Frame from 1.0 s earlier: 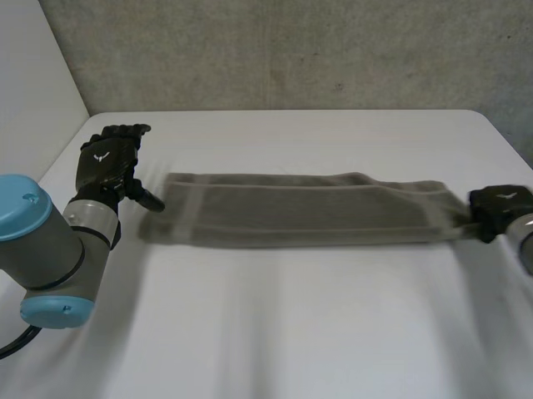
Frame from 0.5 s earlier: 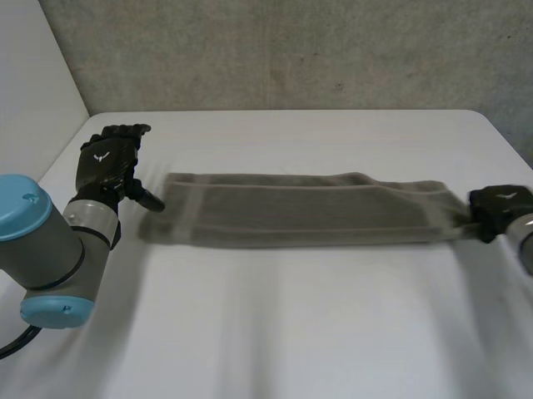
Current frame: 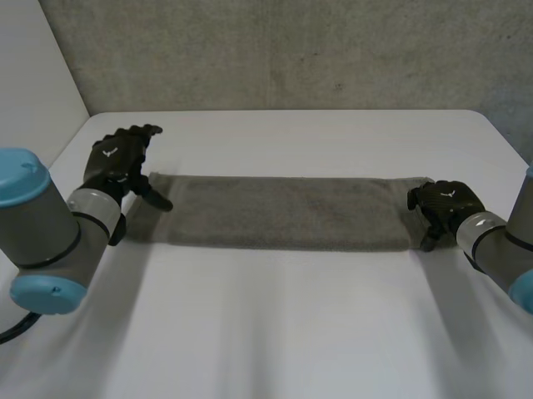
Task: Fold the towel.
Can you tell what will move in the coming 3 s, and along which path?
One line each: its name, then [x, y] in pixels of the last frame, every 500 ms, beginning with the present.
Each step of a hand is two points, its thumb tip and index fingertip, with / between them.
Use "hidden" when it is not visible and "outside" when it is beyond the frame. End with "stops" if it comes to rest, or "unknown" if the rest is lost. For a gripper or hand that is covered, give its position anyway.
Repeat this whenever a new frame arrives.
gray towel: [291, 212] [291, 215] [291, 219] [296, 222] [312, 229] [344, 244] [316, 244]
left robot hand: [169, 207]/[160, 130] [187, 197]/[187, 114] [205, 176]/[216, 84] [202, 174]/[212, 83] [217, 192]/[232, 103] [220, 186]/[235, 94] [241, 204]/[259, 114]
right robot hand: [426, 247]/[411, 206] [362, 224]/[350, 198] [281, 194]/[269, 181] [323, 227]/[297, 185] [394, 247]/[375, 222] [404, 212]/[389, 188] [342, 247]/[316, 187]

